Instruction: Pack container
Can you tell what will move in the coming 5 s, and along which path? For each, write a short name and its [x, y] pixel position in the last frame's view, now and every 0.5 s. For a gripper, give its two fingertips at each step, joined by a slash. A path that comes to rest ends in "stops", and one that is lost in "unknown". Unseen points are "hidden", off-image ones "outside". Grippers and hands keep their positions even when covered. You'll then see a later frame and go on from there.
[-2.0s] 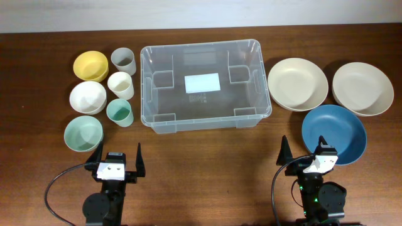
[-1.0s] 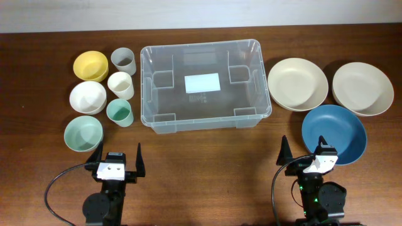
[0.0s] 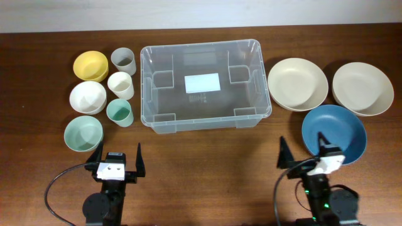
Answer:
blue plate: [334, 134] [334, 134] [334, 134] [334, 134] [334, 134] [334, 134] [334, 134] [334, 134] [333, 134] [330, 133] [324, 135]
robot's right gripper: [283, 137]/[317, 133] [307, 133]/[343, 142] [351, 148]/[369, 182] [350, 142]/[366, 175] [342, 145]/[358, 175] [345, 152]/[358, 181] [340, 150]/[352, 177] [337, 148]/[347, 168] [340, 155]/[343, 162] [339, 162]/[339, 162] [333, 168]/[333, 168]

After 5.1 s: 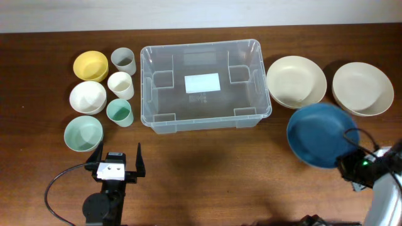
blue plate: [323, 136] [322, 91] [231, 54] [213, 61] [194, 69] [184, 76] [187, 83] [185, 87] [185, 89] stops
robot's right gripper: [338, 162]/[338, 162] [361, 113]/[361, 113] [250, 73]/[250, 73] [211, 74]/[211, 74] [215, 82]/[215, 82] [210, 93]/[210, 93] [212, 98]/[212, 98] [207, 100]/[208, 101] [206, 100]/[209, 102] [203, 100]/[207, 103] [199, 98]/[212, 106]

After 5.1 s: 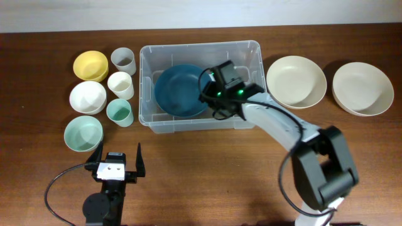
cream plate: [296, 82] [296, 82] [296, 82] [296, 82] [296, 82] [296, 82] [296, 82] [296, 82] [294, 79] [289, 74] [324, 30]
robot's right gripper: [202, 95]/[215, 104] [284, 39]/[304, 63] [304, 71]/[320, 97] [296, 84]/[310, 109] [293, 87]/[306, 111] [292, 89]/[306, 112] [295, 91]/[307, 111] [295, 98]/[304, 113] [299, 104]/[300, 105] [307, 92]/[307, 92] [341, 48]/[341, 48]

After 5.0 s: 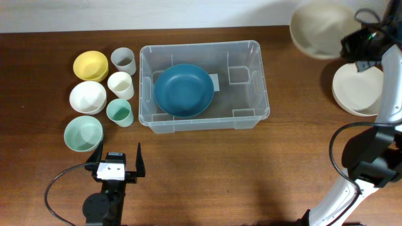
cream plate: [324, 30] [242, 27] [174, 64] [177, 74] [179, 78] [182, 78] [184, 78] [183, 79] [183, 82] [184, 88] [182, 88]
robot's right gripper: [341, 48]/[341, 48] [260, 45]/[260, 45] [209, 68]/[209, 68] [207, 78]/[207, 78] [206, 80]/[206, 80] [214, 78]/[214, 78] [214, 81]/[214, 81] [211, 81]/[211, 81] stops

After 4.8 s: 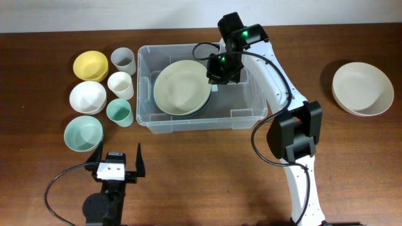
robot's right gripper: [209, 82]/[209, 82] [209, 81]/[209, 81] [211, 81]/[215, 82] [248, 46]/[276, 58] [344, 45]/[367, 71] [355, 98]/[373, 124] [376, 106]/[388, 133] [384, 96]/[396, 123] [374, 100]/[387, 125] [363, 100]/[378, 124] [365, 106]/[373, 119]

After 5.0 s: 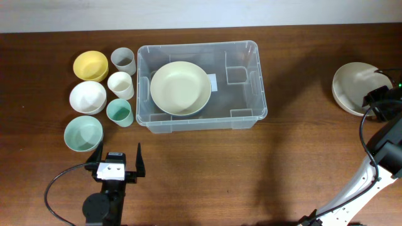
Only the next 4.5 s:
cream plate: [362, 89] [355, 85] [358, 44] [311, 40] [230, 59] [182, 75] [182, 82] [178, 85] stops
robot's right gripper: [366, 107]/[373, 118] [365, 108]/[365, 108] [371, 71]/[371, 71] [291, 42]/[291, 42] [213, 69]/[213, 69] [210, 82]/[210, 82] [208, 87]/[208, 87] [205, 90]/[205, 90] stops

